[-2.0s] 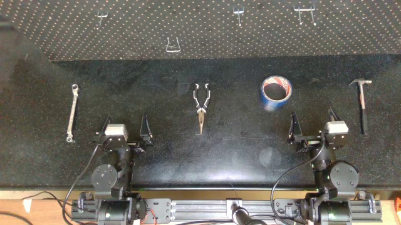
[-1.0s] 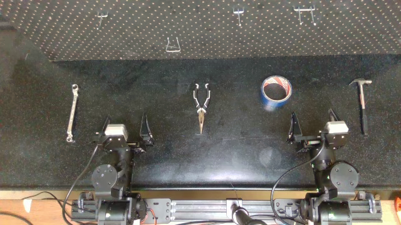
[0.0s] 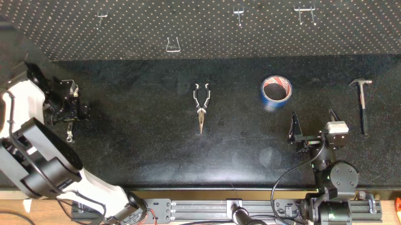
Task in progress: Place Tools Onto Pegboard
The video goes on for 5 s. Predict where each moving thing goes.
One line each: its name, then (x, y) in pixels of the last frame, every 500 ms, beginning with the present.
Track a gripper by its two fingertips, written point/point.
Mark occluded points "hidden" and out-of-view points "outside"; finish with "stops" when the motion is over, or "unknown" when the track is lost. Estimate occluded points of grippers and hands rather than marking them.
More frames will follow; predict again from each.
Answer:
silver wrench: (73, 113) (73, 113) (31, 77) (96, 64) (100, 59) (104, 57) (106, 54) (105, 54) (104, 54) (109, 46) (116, 36)
left gripper: (58, 112)/(85, 112) (70, 113)/(75, 113) (30, 81)/(36, 81) (95, 68)/(100, 67) (99, 62)/(104, 61) (102, 61)/(107, 60) (104, 58)/(109, 58) (103, 58)/(108, 58) (102, 58)/(107, 58) (100, 57)/(112, 56) (99, 55)/(118, 55)

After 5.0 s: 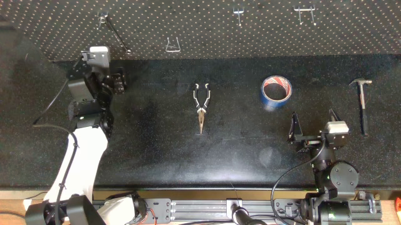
black and white pliers: (201, 106) (201, 106) (201, 106) (201, 106) (201, 106) (201, 106) (201, 106) (200, 102) (190, 85) (161, 36) (168, 39)
left gripper: (99, 55)/(118, 55) (134, 71)/(157, 72) (168, 87)/(196, 90) (184, 96)/(214, 98) (186, 97)/(215, 98) (186, 97)/(215, 98) (191, 97)/(211, 97) (192, 92)/(207, 92) (182, 72)/(197, 72) (151, 14)/(165, 10) (153, 12)/(170, 8)

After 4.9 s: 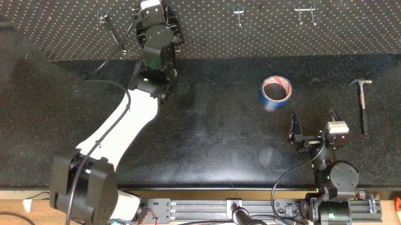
blue tape roll: (276, 92) (276, 92) (276, 92) hidden hidden hidden hidden (232, 24) (233, 24) (236, 24) (238, 24)
left gripper: (157, 11)/(169, 7) (138, 15)/(174, 10) (98, 111)/(132, 103) (105, 113)/(139, 107) (111, 115)/(146, 111) (115, 116)/(150, 114) stops
right gripper: (294, 112)/(331, 109) (294, 112)/(331, 109) (294, 112)/(331, 109) (280, 108)/(313, 105) (265, 104)/(294, 102) (258, 99)/(275, 97) (260, 84)/(266, 82) (235, 49)/(240, 47) (219, 31)/(226, 29) (221, 31)/(229, 28) (237, 41)/(250, 39)

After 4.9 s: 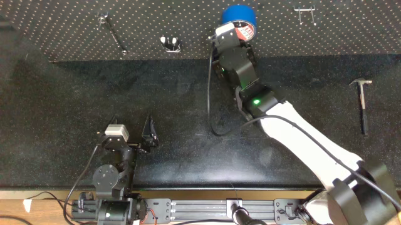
claw hammer: (362, 104) (362, 104) (362, 104) (362, 104) (355, 94) (337, 70) (319, 45) (308, 32) (303, 27) stops
right gripper: (222, 31)/(232, 28) (299, 84)/(321, 82) (351, 115)/(376, 113) (358, 114)/(372, 112) (354, 103)/(360, 103) (337, 81)/(343, 80) (320, 58)/(326, 57) (308, 49)/(323, 47) (307, 57)/(337, 55) (325, 96)/(368, 98) (315, 102)/(356, 103)

